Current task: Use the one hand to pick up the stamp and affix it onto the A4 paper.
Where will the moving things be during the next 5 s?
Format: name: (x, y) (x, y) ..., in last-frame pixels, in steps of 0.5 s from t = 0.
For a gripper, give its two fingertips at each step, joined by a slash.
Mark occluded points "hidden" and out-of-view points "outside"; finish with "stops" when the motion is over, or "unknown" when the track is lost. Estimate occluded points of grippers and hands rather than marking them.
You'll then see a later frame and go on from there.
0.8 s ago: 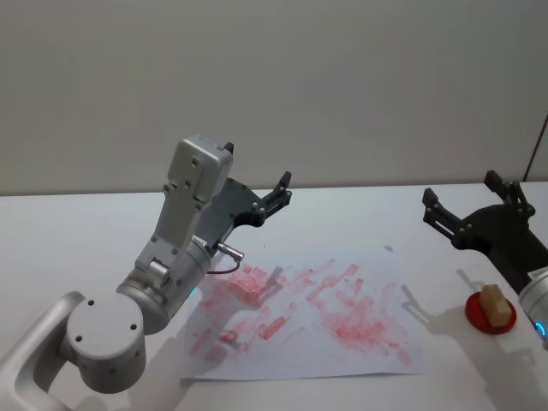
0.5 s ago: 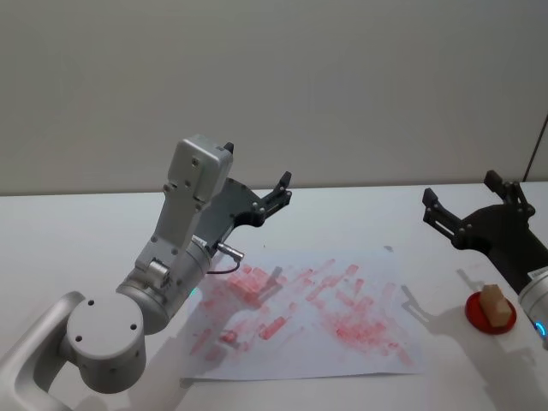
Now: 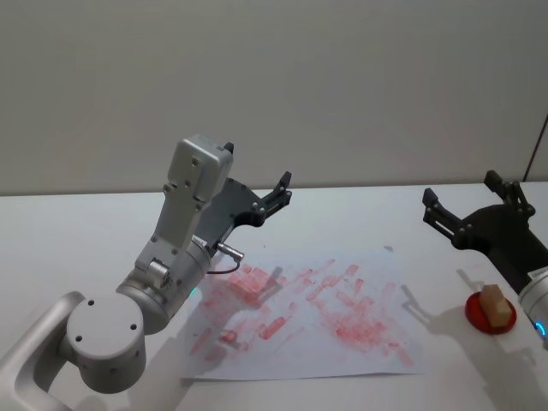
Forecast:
wooden stamp: (495, 306) (495, 306) (495, 306) (495, 306) (495, 306) (495, 306) (495, 306) (495, 306) (492, 303) (480, 290) (467, 277)
robot's right gripper: (427, 196)/(485, 179) (427, 196)/(485, 179) (432, 202)/(490, 185) (467, 238)/(530, 226) (497, 272)/outside (485, 298)/(546, 290) (471, 310)/(529, 303) (467, 311)/(521, 304) (476, 310)/(507, 305) (486, 309)/(499, 308) (477, 294)/(489, 292)

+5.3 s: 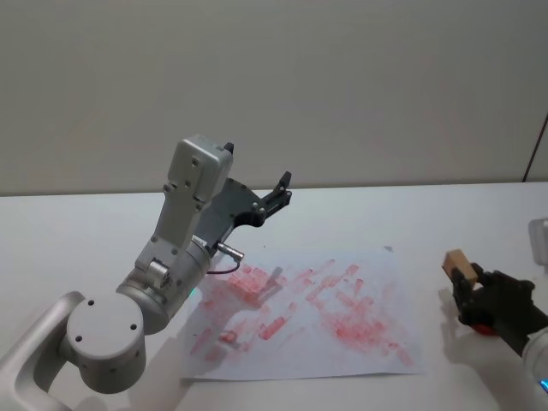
wooden stamp: (460, 270) (409, 253) (362, 273) (342, 297) (341, 289) (359, 253) (405, 238) (455, 270) (495, 296) (493, 301) (491, 305)
robot's right gripper: (457, 276)/(470, 272) (408, 261)/(420, 255) (362, 279)/(371, 273) (343, 305)/(351, 298) (340, 300)/(347, 293) (359, 256)/(366, 247) (407, 242)/(417, 235) (463, 269)/(475, 264) (495, 307)/(506, 303) (490, 311)/(502, 306) (475, 315)/(508, 300)

